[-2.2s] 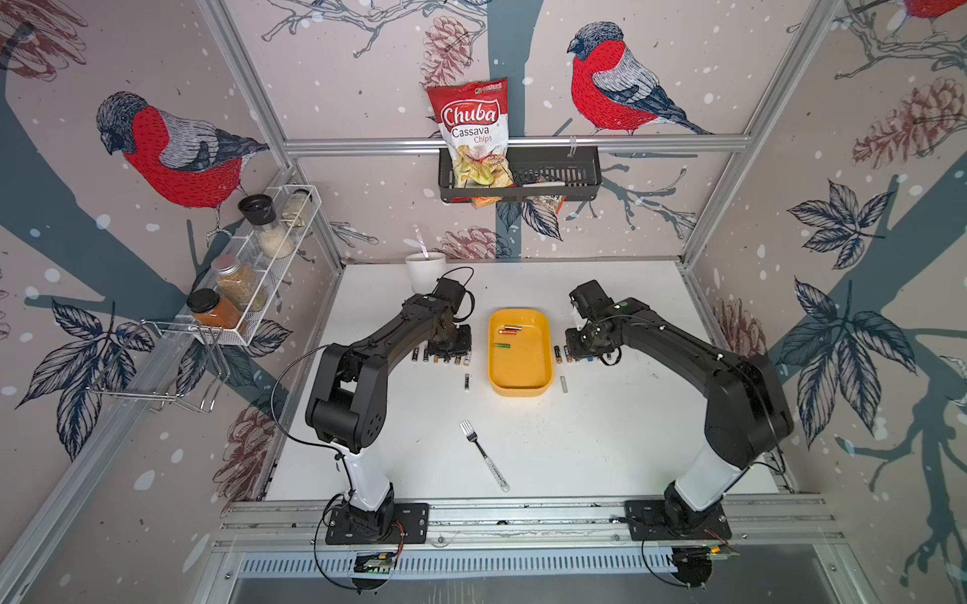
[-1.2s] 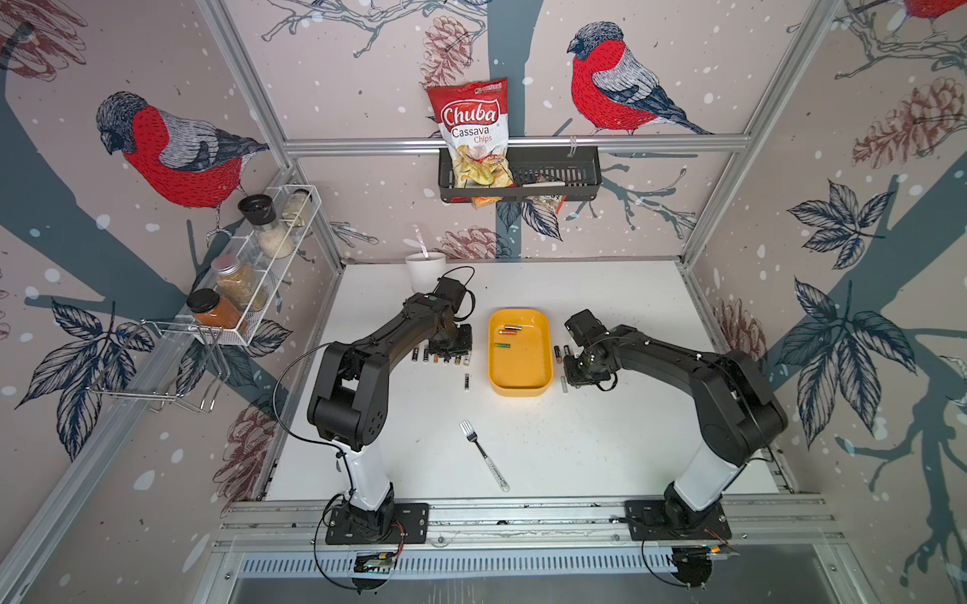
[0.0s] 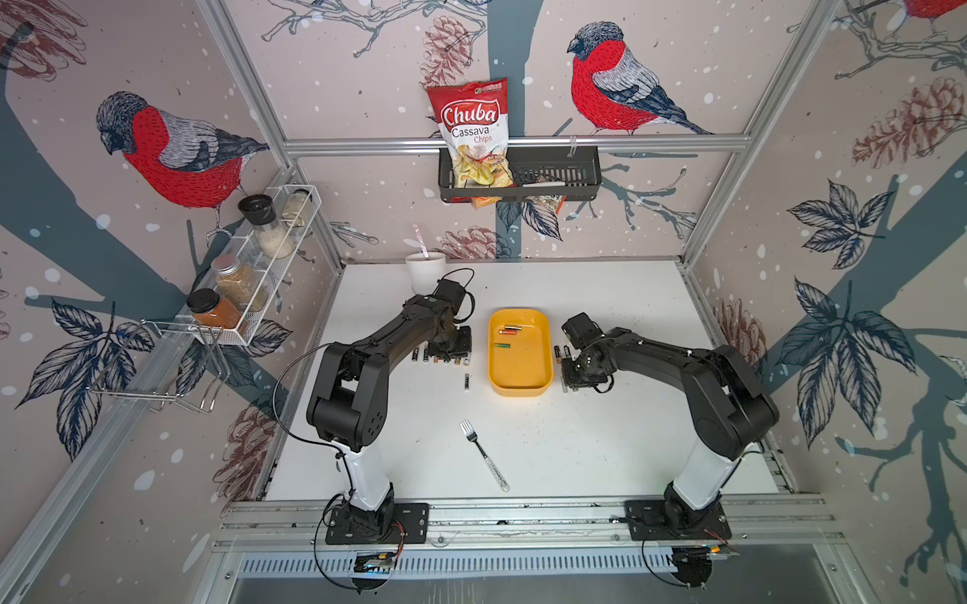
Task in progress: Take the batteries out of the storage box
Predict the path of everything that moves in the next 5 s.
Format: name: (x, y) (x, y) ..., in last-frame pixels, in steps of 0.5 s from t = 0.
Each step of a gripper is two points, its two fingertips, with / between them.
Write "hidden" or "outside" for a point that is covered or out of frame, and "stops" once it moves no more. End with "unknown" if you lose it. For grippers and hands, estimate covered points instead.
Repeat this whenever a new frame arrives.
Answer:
robot's left gripper: (455, 356)/(466, 354) (457, 349)/(467, 348) (467, 321)/(477, 320) (498, 317)/(509, 318) (501, 330)/(513, 333) (499, 337)/(512, 342) (500, 342)/(511, 347) (502, 343)/(510, 346) (506, 345)/(509, 347) (505, 345)/(514, 348) (501, 352)/(509, 354)
robot's right gripper: (569, 383)/(577, 382) (570, 381)/(578, 380) (570, 366)/(579, 366) (576, 356)/(585, 356) stops

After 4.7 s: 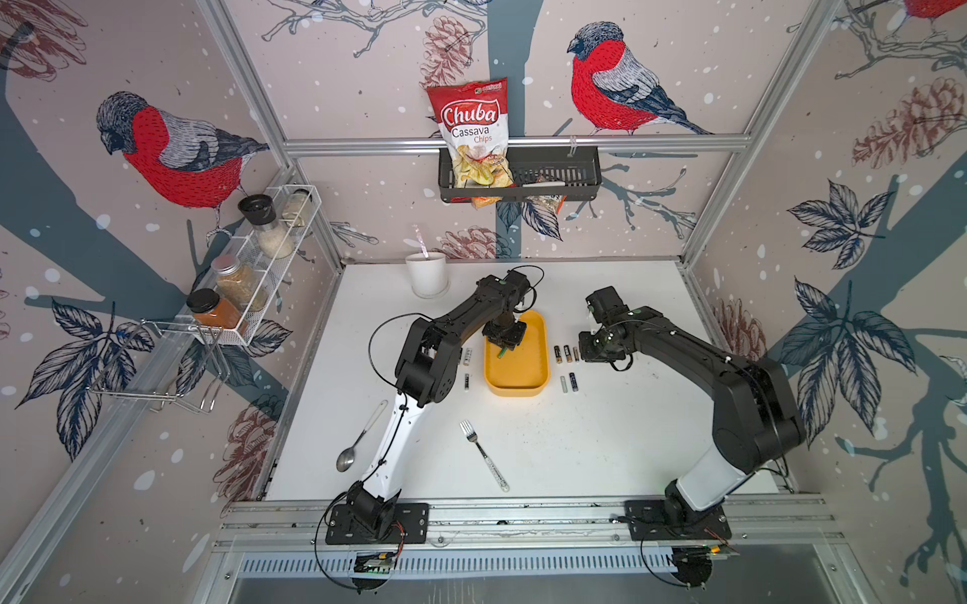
green battery: (502, 350) (502, 350) hidden hidden hidden (456, 372) stops
robot's left gripper: (504, 346)/(513, 349) (501, 353)/(507, 355) (502, 352)/(506, 353) (502, 345)/(506, 345) (472, 346)/(475, 346) (455, 374)/(459, 374) (455, 378)/(458, 378) (454, 381)/(459, 381) (454, 381)/(460, 380) (453, 379)/(460, 379) (452, 370)/(460, 370)
robot's right gripper: (584, 355)/(593, 355) (583, 354)/(592, 354) (582, 354)/(591, 354) (577, 351)/(585, 351) (568, 344)/(577, 344) stops

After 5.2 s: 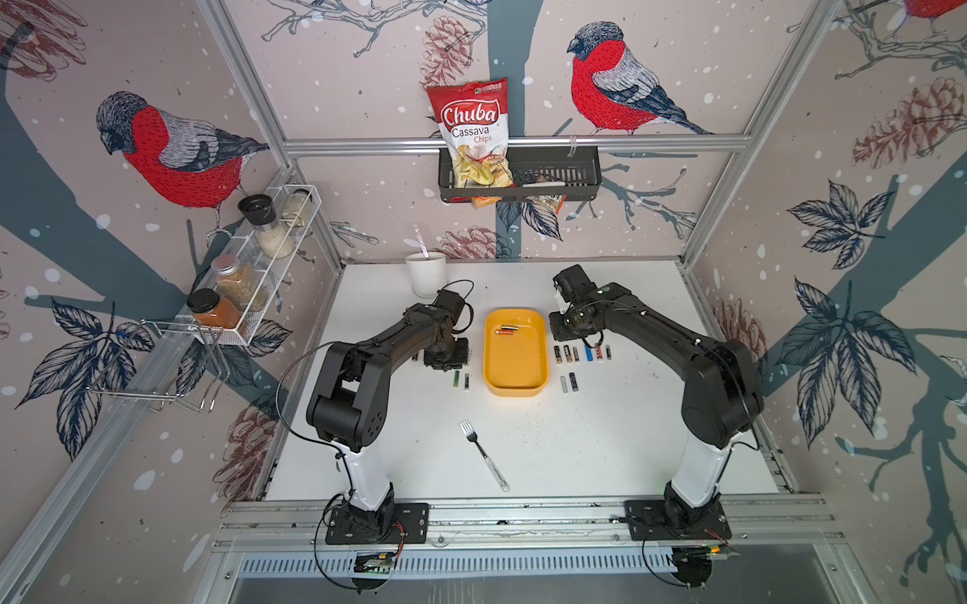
robot's right gripper: (555, 333)/(564, 332) (519, 329)/(527, 326) (502, 332)/(510, 328) (499, 332)/(507, 328) (499, 335)/(507, 330) (501, 337)/(507, 334) (502, 337)/(507, 334) (512, 342)/(517, 340) (528, 340)/(534, 338) (575, 344)/(582, 343) (589, 371)/(596, 371)

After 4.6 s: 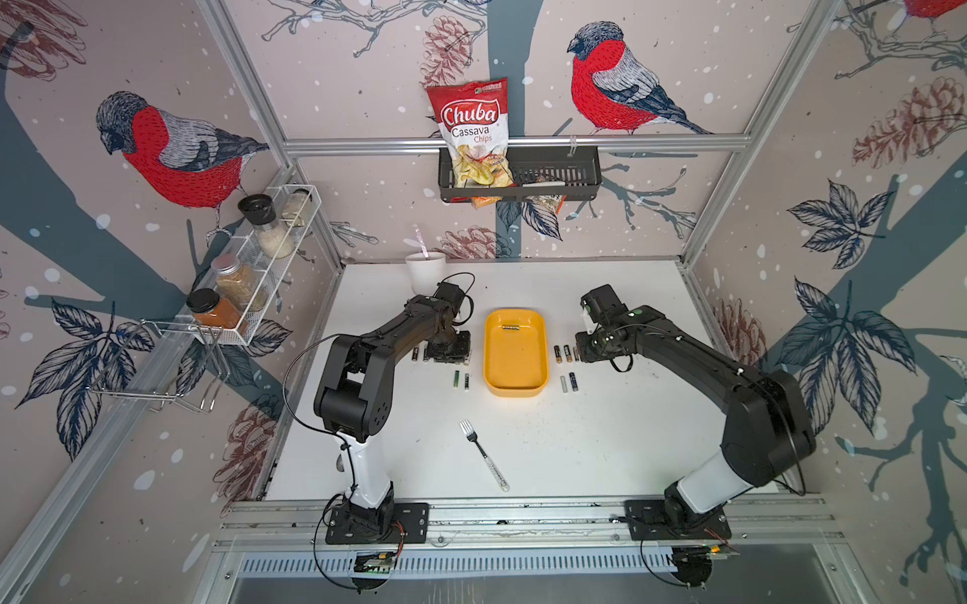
robot's left gripper: (455, 361)/(463, 360) (455, 361)/(463, 360) (454, 362)/(463, 361) (454, 364)/(463, 363) (454, 364)/(462, 364) (454, 364)/(462, 364) (454, 364)/(462, 364) (454, 363)/(463, 363) (465, 340)/(474, 340) (494, 324)/(504, 327) (504, 323)/(518, 330)
robot's right gripper: (583, 353)/(590, 352) (589, 376)/(596, 375) (584, 383)/(591, 383) (583, 387)/(589, 386) (582, 387)/(590, 387) (582, 385)/(588, 385) (581, 385)/(590, 385) (581, 382)/(590, 381) (581, 369)/(590, 368) (584, 360)/(593, 360) (588, 362)/(597, 361)

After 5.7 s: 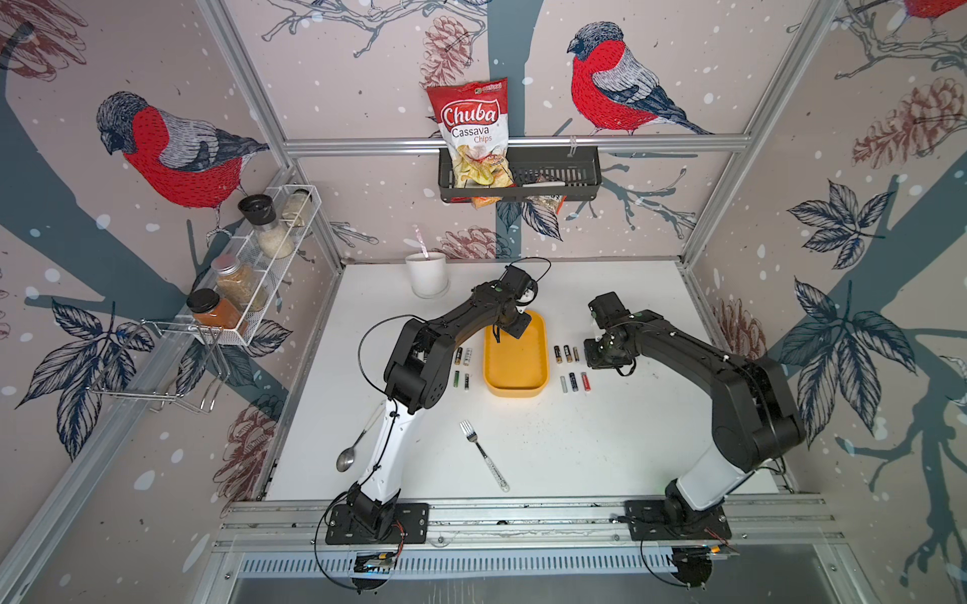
robot's left gripper: (509, 322)/(523, 330) (510, 324)/(523, 332) (513, 328)/(520, 333) (514, 333)/(518, 336) (515, 333)/(519, 335) (511, 333)/(515, 334) (490, 332)/(495, 334) (456, 349)/(461, 349) (445, 373)/(450, 373) stops

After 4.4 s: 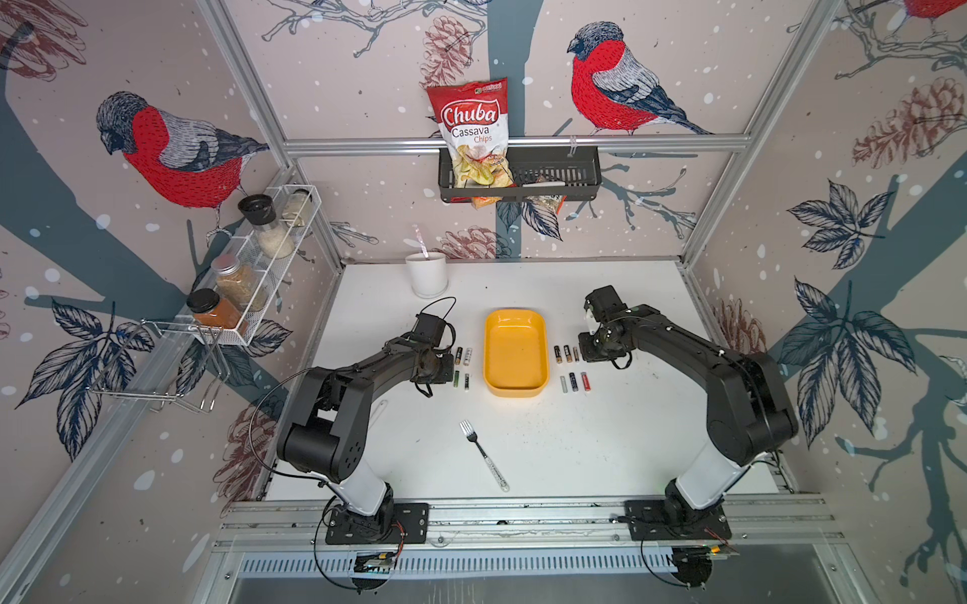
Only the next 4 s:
robot's left gripper: (440, 375)/(445, 375) (442, 376)/(447, 376) (443, 374)/(450, 374) (443, 374)/(451, 374) (442, 374)/(453, 373) (438, 370)/(452, 369) (412, 341)/(447, 338) (358, 350)/(395, 338) (362, 353)/(398, 344)
robot's right gripper: (584, 355)/(593, 355) (584, 355)/(593, 355) (584, 355)/(594, 354) (585, 356)/(594, 355) (584, 354)/(593, 353) (583, 353)/(595, 352) (583, 335)/(619, 334) (647, 329)/(685, 344) (663, 347)/(702, 366)

